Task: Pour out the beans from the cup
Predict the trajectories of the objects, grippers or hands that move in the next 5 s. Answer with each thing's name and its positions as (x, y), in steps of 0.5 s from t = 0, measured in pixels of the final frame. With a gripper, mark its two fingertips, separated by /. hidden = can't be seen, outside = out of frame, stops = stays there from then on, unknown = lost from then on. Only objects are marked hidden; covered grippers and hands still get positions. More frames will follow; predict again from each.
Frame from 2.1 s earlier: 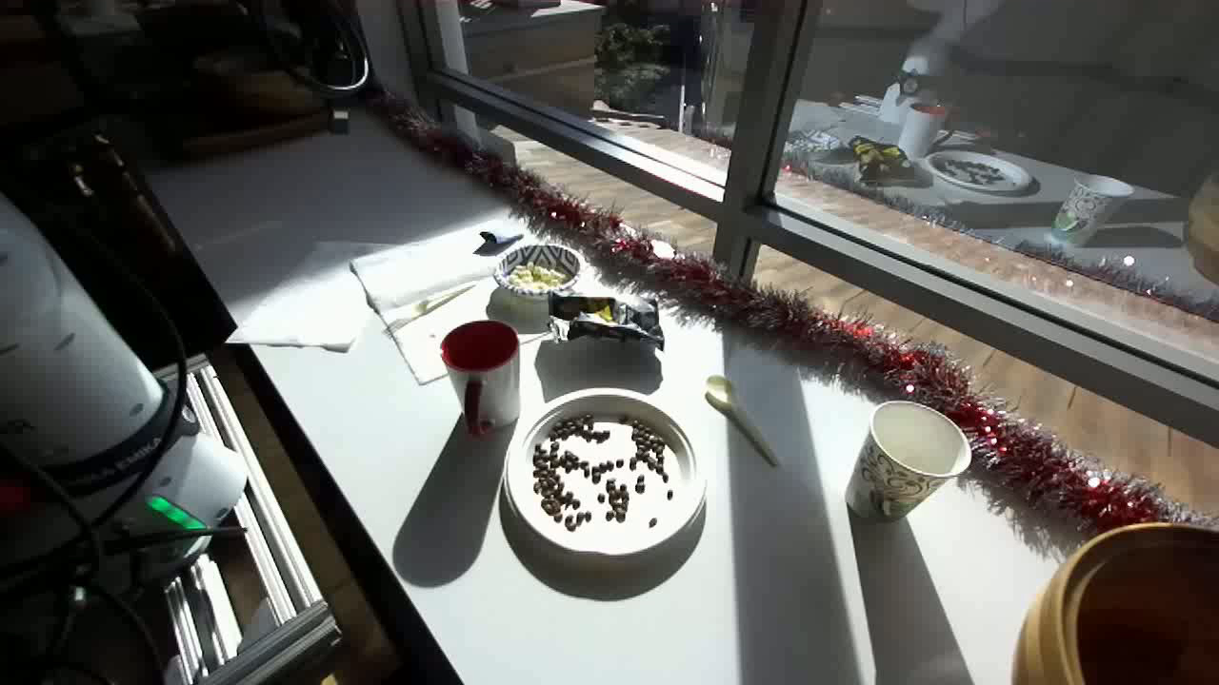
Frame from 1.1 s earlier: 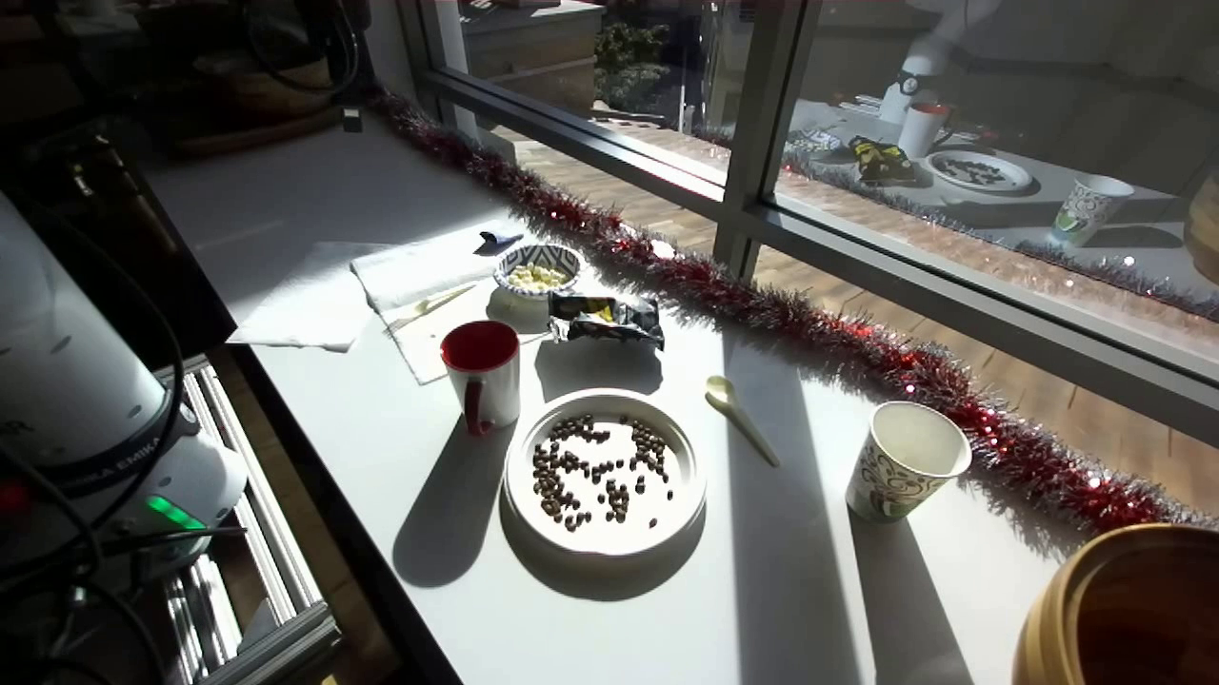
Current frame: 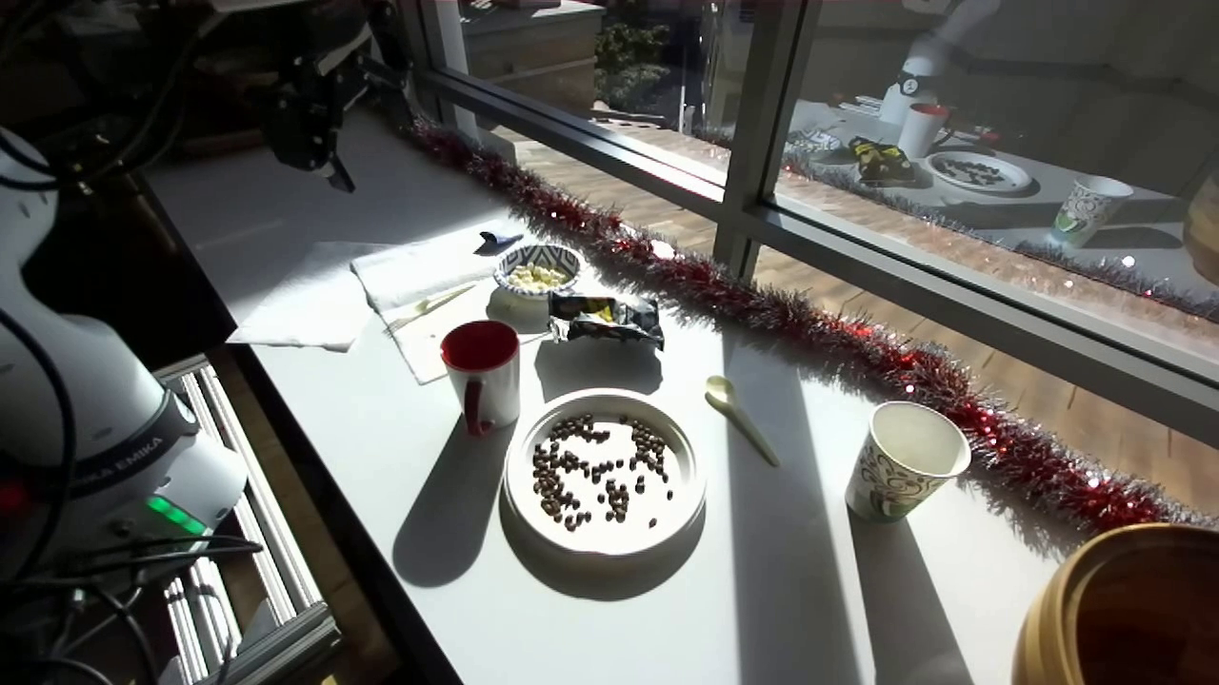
gripper: (347, 187)/(404, 129) (347, 187)/(405, 129) (447, 192)/(511, 129) (465, 254)/(548, 209) (422, 295)/(515, 284) (429, 356)/(519, 362) (440, 368)/(528, 374) (448, 393)/(532, 399) (453, 400)/(533, 404) (468, 402)/(524, 404) (471, 406)/(522, 407)

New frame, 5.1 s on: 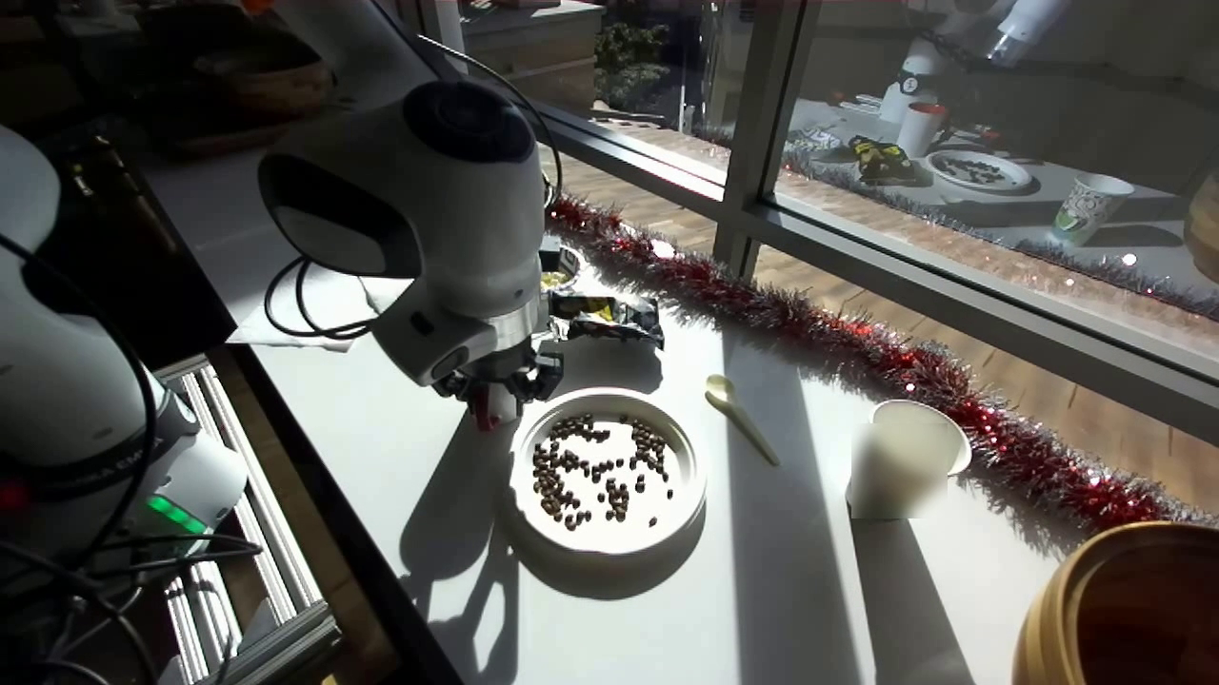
white mug with red handle: (488, 371) (492, 373) (501, 375) (500, 376) (495, 374) (486, 371) (479, 369) (464, 381) (467, 375) (474, 364) (503, 381)
gripper: (475, 409)/(519, 411) (485, 415)/(513, 416) (488, 413)/(495, 413) (482, 411)/(489, 410) (475, 400)/(481, 399) (462, 382)/(469, 381) (453, 374)/(460, 374) (445, 369)/(451, 368) (440, 364)/(447, 364) (454, 345)/(461, 344) (497, 346)/(504, 344)

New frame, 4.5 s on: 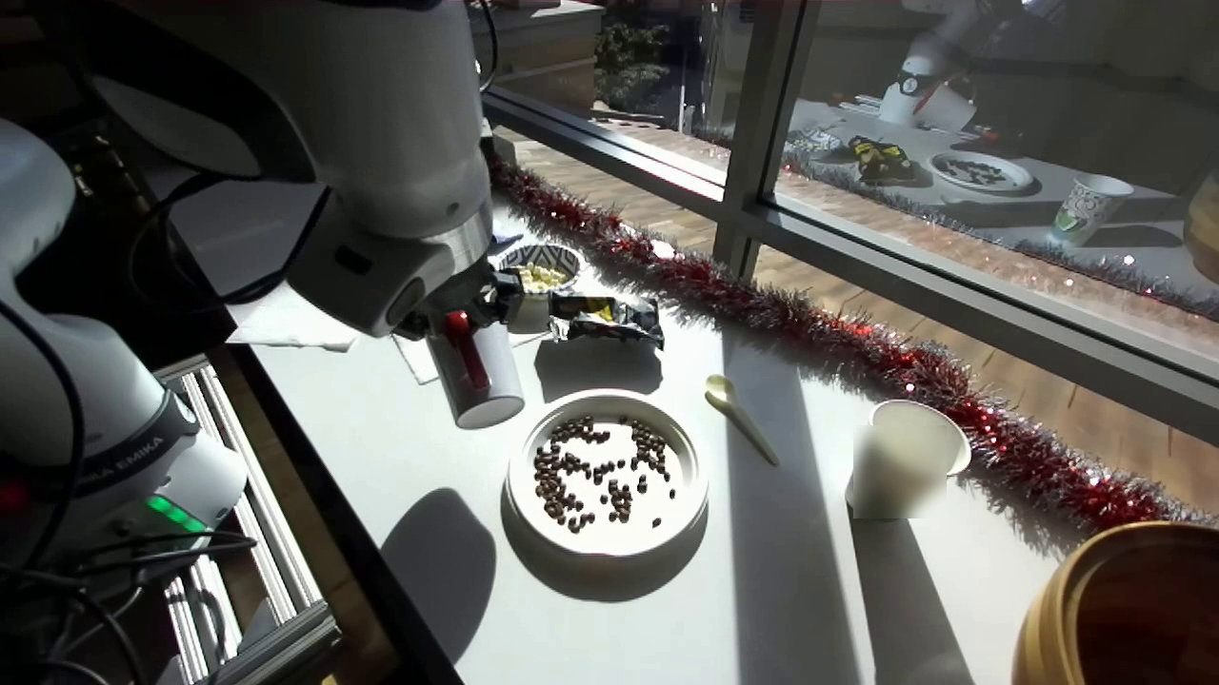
white mug with red handle: (474, 363) (506, 382) (537, 401) (557, 453) (565, 471) (574, 458) (576, 457) (578, 456) (584, 447) (597, 433) (619, 414)
gripper: (456, 344)/(463, 343) (500, 347)/(508, 345) (533, 374)/(541, 372) (557, 431)/(565, 429) (566, 454)/(574, 451) (583, 432)/(590, 429) (597, 428)/(605, 423) (599, 434)/(607, 430) (601, 416)/(609, 411) (619, 392)/(627, 387) (649, 367)/(657, 362)

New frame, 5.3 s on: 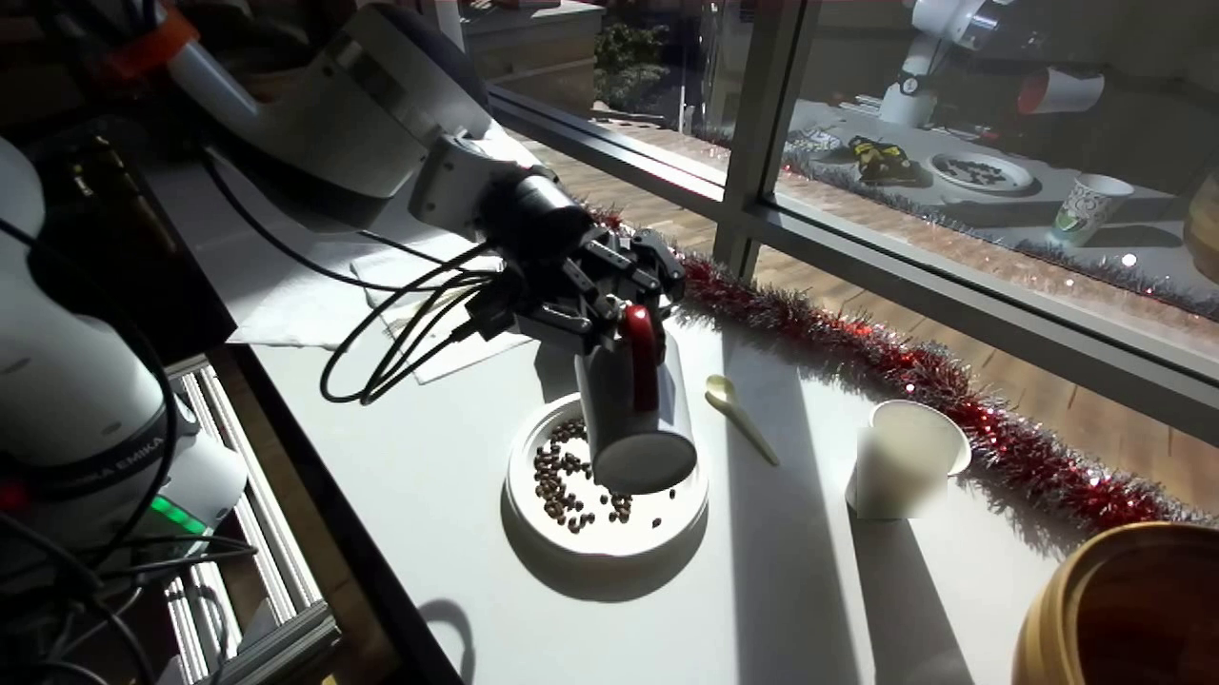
white mug with red handle: (634, 398) (637, 390) (645, 387) (653, 394) (650, 401) (642, 401) (638, 392) (638, 384) (635, 391) (640, 389) (643, 367)
gripper: (667, 350)/(674, 345) (677, 342)/(684, 337) (686, 329)/(693, 324) (692, 328)/(698, 324) (687, 332)/(692, 329) (673, 328)/(678, 325) (665, 328)/(670, 325) (669, 292)/(674, 289) (658, 309)/(663, 307) (663, 308)/(668, 305) (674, 293)/(679, 290)

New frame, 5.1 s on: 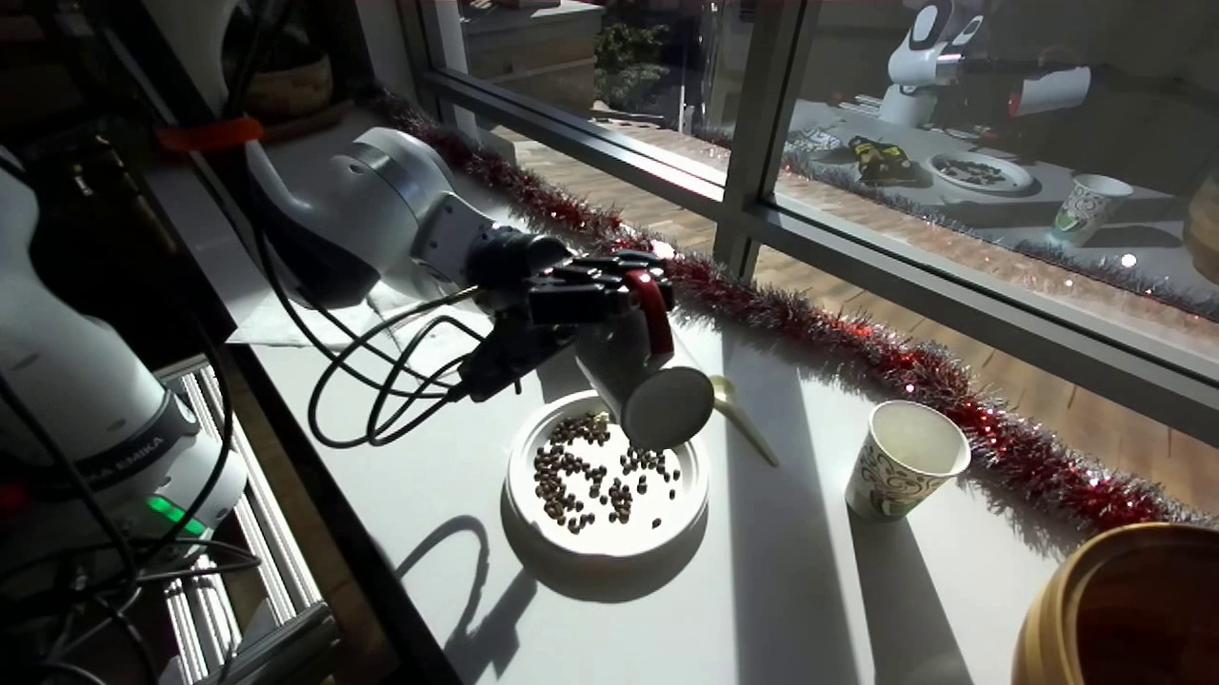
white mug with red handle: (644, 363) (629, 342) (618, 326) (604, 324) (590, 340) (578, 364) (564, 392) (562, 396) (562, 391) (557, 381) (549, 374)
gripper: (675, 292)/(679, 289) (669, 284)/(674, 279) (662, 278)/(666, 272) (640, 277)/(644, 271) (613, 295)/(616, 290) (601, 326)/(605, 321) (582, 363)/(585, 358) (580, 368)/(583, 363) (581, 361)/(584, 356) (583, 346)/(586, 341) (561, 347)/(564, 342)

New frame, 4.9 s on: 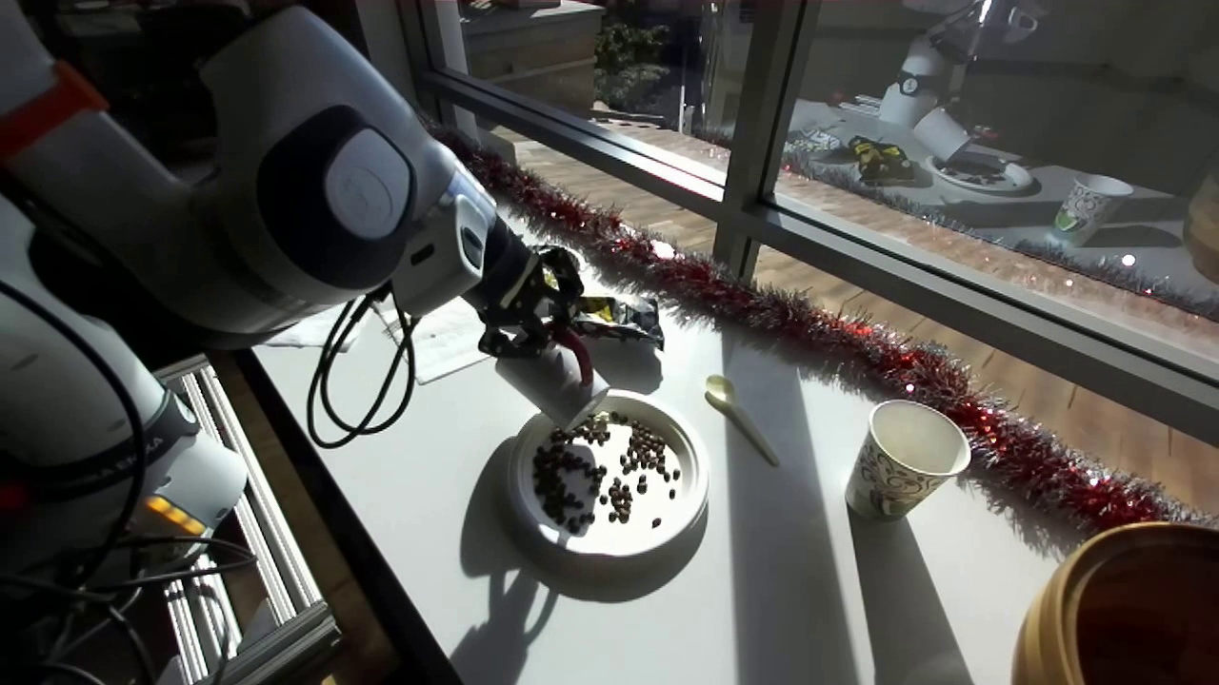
white mug with red handle: (552, 373) (538, 378) (530, 372) (502, 357) (452, 344) (430, 336) (430, 334) (430, 332) (435, 329) (446, 323) (445, 321)
white plate with beans: (608, 474) (624, 451) stops
gripper: (569, 346)/(572, 341) (553, 352)/(556, 347) (552, 347)/(555, 341) (523, 325)/(526, 319) (468, 307)/(472, 302) (441, 296)/(445, 290) (443, 304)/(447, 298) (440, 296)/(444, 291) (448, 274)/(452, 270) stops

